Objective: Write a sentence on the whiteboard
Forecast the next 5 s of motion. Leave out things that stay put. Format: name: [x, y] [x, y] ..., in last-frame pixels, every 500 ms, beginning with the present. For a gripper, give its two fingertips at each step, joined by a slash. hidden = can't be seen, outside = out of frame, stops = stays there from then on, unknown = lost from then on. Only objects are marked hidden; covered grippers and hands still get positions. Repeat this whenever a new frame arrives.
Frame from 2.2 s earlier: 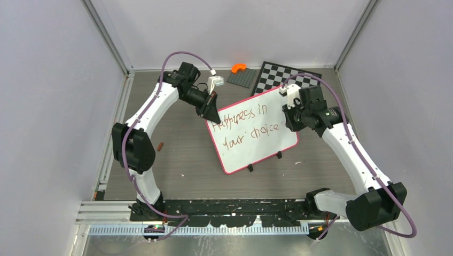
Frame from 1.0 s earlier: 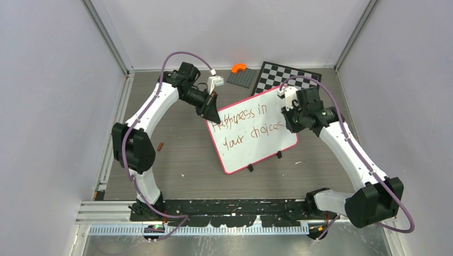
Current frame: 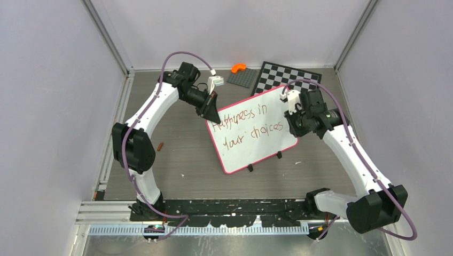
white marker pen: [293, 127] [292, 127] [291, 121] [284, 120] [277, 119] [272, 119] [272, 119] [274, 116] [277, 102] [258, 90] [219, 98]
red-brown marker cap: [160, 147] [160, 147] [160, 147] [160, 147] [160, 147] [160, 147] [160, 147] [164, 143] [173, 123] [184, 101] [189, 89]
robot's left gripper: [220, 122]/[220, 122] [220, 122]/[220, 122] [217, 121]/[221, 126] [186, 97]/[197, 106] [149, 139]/[160, 142] [157, 142]/[165, 146] [159, 142]/[164, 146] [162, 145]/[162, 145] [172, 114]/[173, 114] [183, 93]/[184, 92] [184, 85]/[184, 84]
robot's right gripper: [292, 131]/[294, 130] [289, 129]/[291, 128] [286, 121]/[288, 120] [278, 116]/[280, 115] [272, 118]/[273, 117] [272, 118]/[273, 118] [273, 118]/[274, 117] [275, 118]/[276, 117] [280, 101]/[282, 100] [258, 89]/[260, 87] [221, 101]/[222, 98]

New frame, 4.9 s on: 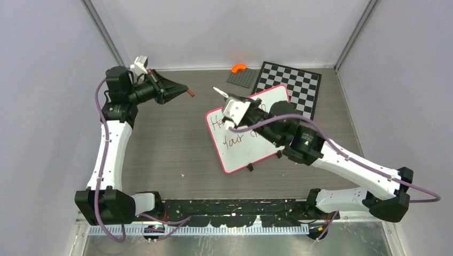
white marker pen: [224, 94] [213, 105] [209, 110] [208, 112] [207, 109] stops
red-brown marker cap: [190, 93] [188, 88] [191, 94] [192, 96] [195, 99] [195, 100] [195, 99] [196, 98] [199, 99] [201, 100] [202, 98]
robot's left gripper: [186, 87]/[186, 87] [181, 83]/[181, 82] [186, 89]/[186, 89] [188, 91]/[188, 90] [189, 93]/[189, 93] [193, 96]/[192, 95] [190, 92]/[190, 91] [193, 93]/[193, 93] [196, 96]/[196, 96] [198, 96]/[198, 96] [200, 96]/[200, 95]
robot's right gripper: [226, 96]/[227, 94] [212, 117]/[212, 115] [212, 114]/[213, 112] [211, 114]/[212, 112] [211, 113]/[212, 111] [211, 112]/[211, 110] [211, 112]/[212, 110] [211, 112]/[212, 110] [208, 109]/[208, 108] stops

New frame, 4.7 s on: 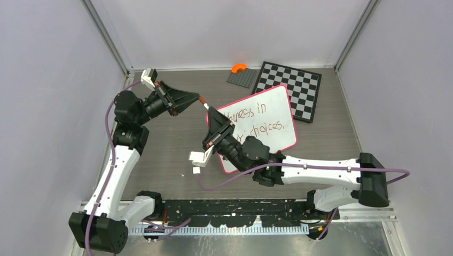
white marker pen: [207, 108] [209, 105] [221, 101] [241, 91] [239, 113] [239, 127] [239, 130] [240, 131] [240, 128] [241, 141] [247, 141]
red-brown marker cap: [202, 100] [202, 96] [214, 91] [232, 81] [228, 108] [226, 124] [226, 128] [228, 129] [228, 125] [229, 140] [236, 141]
robot's left gripper: [200, 96]/[200, 95] [197, 97]/[196, 89] [187, 83]/[187, 80] [202, 88]/[200, 91] [218, 97]/[214, 102] [225, 118]/[219, 123] [226, 126]/[223, 128] [228, 127]/[227, 128] [227, 121]/[225, 123] [220, 108]/[214, 114] [228, 110]/[232, 122]
robot's right gripper: [209, 109]/[209, 107] [210, 107]/[210, 105] [223, 102]/[224, 100] [241, 93]/[244, 90] [241, 114]/[243, 111] [241, 130]/[243, 127] [240, 132]/[241, 129] [239, 132]/[240, 129] [241, 129]/[243, 126] [243, 142]/[244, 140] [251, 141]/[252, 138]

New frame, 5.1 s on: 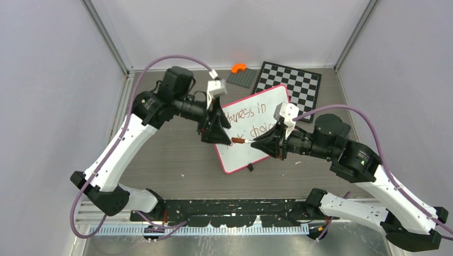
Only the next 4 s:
white marker pen: [248, 141] [246, 150] [241, 151] [236, 144] [204, 134] [171, 124] [164, 134] [164, 139] [162, 142]
red-brown marker cap: [238, 141] [235, 150] hidden [226, 146] [196, 141] [164, 135] [158, 145] [159, 150] [158, 151]
robot's left gripper: [230, 126]/[231, 140] [235, 148]/[233, 161] [239, 147]/[238, 155] [236, 143]/[236, 144] [198, 101]/[199, 101] [162, 122]/[162, 122] [159, 140]/[161, 140] [159, 145]/[166, 146] [150, 119]/[167, 122]
robot's right gripper: [251, 143]/[252, 140] [247, 152]/[247, 150] [244, 153]/[244, 150] [245, 143]/[248, 136] [263, 93]/[274, 88] [304, 103]/[316, 102] [306, 127]/[320, 127] [305, 128]/[319, 127] [315, 112]/[330, 113]

